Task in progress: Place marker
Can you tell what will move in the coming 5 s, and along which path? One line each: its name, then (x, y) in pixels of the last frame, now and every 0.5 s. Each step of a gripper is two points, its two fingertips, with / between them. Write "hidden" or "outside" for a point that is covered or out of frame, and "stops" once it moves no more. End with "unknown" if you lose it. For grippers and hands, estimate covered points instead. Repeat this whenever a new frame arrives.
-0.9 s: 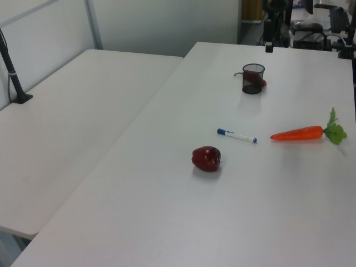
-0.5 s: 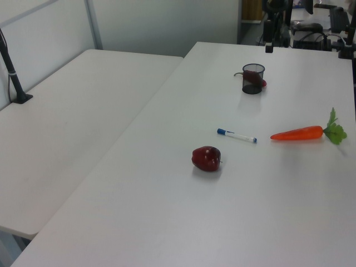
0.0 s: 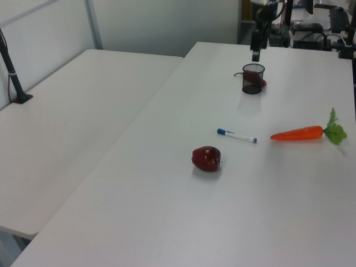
white marker with blue cap: (237, 136) (237, 136) (237, 136) (237, 136) (237, 136) (237, 136) (236, 136) (236, 123) (243, 91) (254, 66) (253, 44)
gripper: (262, 50)/(255, 61) (243, 82)/(236, 95) (235, 108)/(227, 122) (230, 124)/(224, 135) (228, 131)/(224, 137) (226, 133)/(224, 137) (226, 134)/(224, 136) (225, 121)/(223, 123) (232, 87)/(230, 89) (242, 63)/(240, 65) (245, 39)/(242, 40)

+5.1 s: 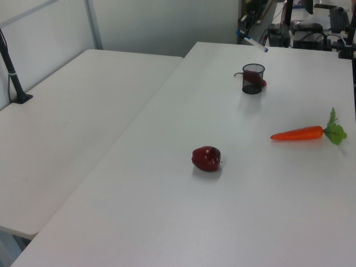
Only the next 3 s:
white marker with blue cap: (252, 41) (245, 45) (246, 59) (247, 65) (252, 75) stops
gripper: (244, 36)/(242, 38) (238, 40)/(236, 42) (239, 54)/(237, 56) (240, 57)/(238, 59) (243, 50)/(234, 58) (233, 51)/(223, 61) (234, 57)/(226, 70)

